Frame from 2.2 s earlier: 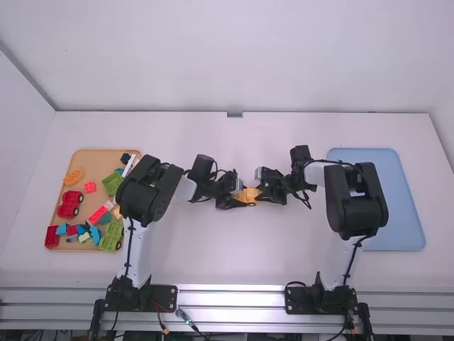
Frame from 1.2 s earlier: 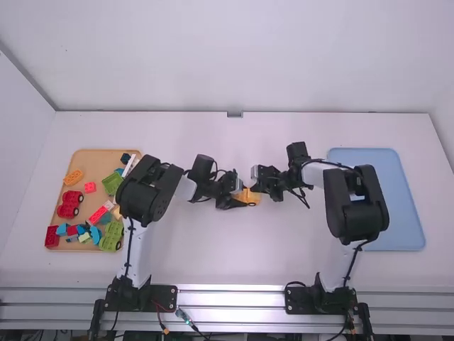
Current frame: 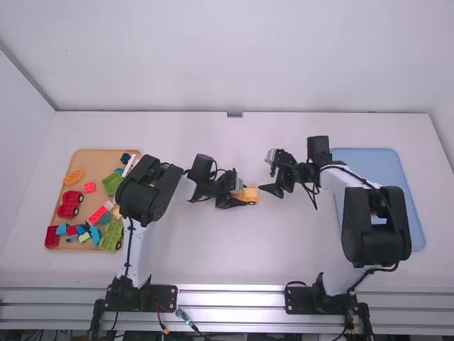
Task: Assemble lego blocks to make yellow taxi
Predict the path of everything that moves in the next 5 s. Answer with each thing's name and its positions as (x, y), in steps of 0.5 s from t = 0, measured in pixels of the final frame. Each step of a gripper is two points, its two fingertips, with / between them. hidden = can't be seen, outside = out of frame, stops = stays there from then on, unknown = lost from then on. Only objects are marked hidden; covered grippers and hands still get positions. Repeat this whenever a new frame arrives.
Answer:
robot's left gripper: (246, 189)/(246, 203) (230, 185)/(233, 208) (178, 162)/(196, 177) (124, 183)/(150, 173) (103, 207)/(129, 193) (97, 203)/(125, 191) (96, 202)/(123, 187) (97, 191)/(125, 191) (110, 197)/(126, 203) (112, 200)/(125, 206) (116, 205)/(128, 211)
robot's right gripper: (258, 188)/(263, 163) (261, 183)/(271, 161) (256, 183)/(266, 159) (260, 166)/(276, 145) (262, 162)/(280, 144) (262, 161)/(280, 142) (262, 159)/(281, 140) (262, 156)/(281, 137) (265, 152)/(285, 134) (266, 148)/(288, 131) (269, 146)/(291, 130)

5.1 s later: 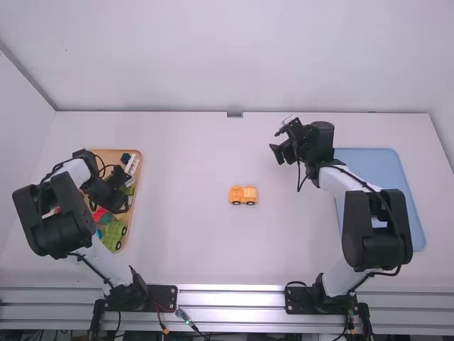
yellow square brick: (121, 212) (121, 212) (120, 212) (118, 210) (121, 201) (156, 191) (184, 189) hidden hidden hidden (211, 195)
robot's left gripper: (117, 205)/(128, 211) (120, 209)/(129, 215) (120, 210)/(128, 215) (117, 208)/(123, 211) (118, 197)/(124, 199) (156, 185)/(161, 190) (202, 184)/(204, 191) (213, 188)/(213, 195) (214, 191)/(214, 199) (215, 183)/(214, 205) (217, 181)/(212, 206)
robot's right gripper: (270, 145)/(293, 129) (271, 142)/(294, 127) (271, 141)/(294, 126) (271, 141)/(294, 126) (271, 141)/(294, 126) (271, 143)/(294, 128) (271, 148)/(293, 134) (270, 151)/(293, 137) (270, 152)/(291, 138) stops

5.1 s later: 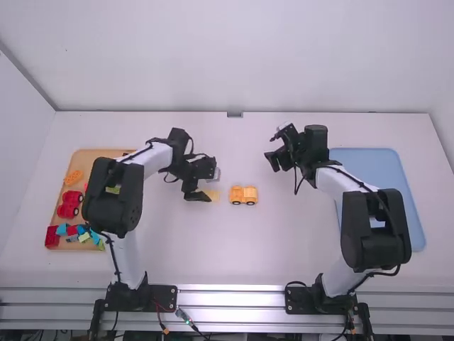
yellow square brick: (211, 195) (211, 195) (211, 195) (211, 194) (214, 189) (217, 185) (231, 189) (237, 191) stops
robot's left gripper: (216, 177)/(211, 201) (213, 176)/(212, 201) (214, 187)/(213, 206) (214, 191)/(213, 200) (214, 191)/(213, 198) (219, 182)/(219, 189) (237, 186)/(237, 192) (238, 188)/(238, 194) (239, 188)/(239, 194) (240, 185)/(240, 198) (242, 186)/(241, 196)
robot's right gripper: (265, 154)/(287, 139) (263, 156)/(284, 141) (263, 160)/(284, 145) (263, 160)/(284, 145) (258, 178)/(269, 157) (246, 205)/(249, 181) (245, 207)/(248, 183) (244, 205)/(246, 183) (242, 203)/(243, 188) stops

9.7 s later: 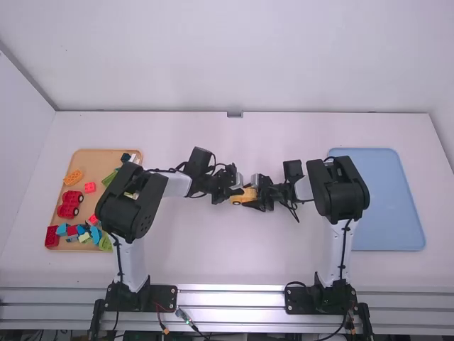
robot's left gripper: (242, 193)/(242, 193) (240, 172)/(241, 180) (223, 153)/(232, 179) (195, 142)/(215, 159) (125, 126)/(154, 129) (65, 124)/(98, 124) (49, 148)/(81, 150) (56, 165)/(80, 172) (64, 169)/(81, 178) (68, 171)/(84, 180) (66, 177)/(81, 185)
robot's right gripper: (242, 203)/(243, 189) (242, 205)/(243, 187) (249, 203)/(252, 180) (264, 191)/(274, 166) (268, 187)/(280, 164) (268, 187)/(280, 164) (265, 188)/(276, 165) (265, 188)/(276, 165) (265, 189)/(277, 166) stops

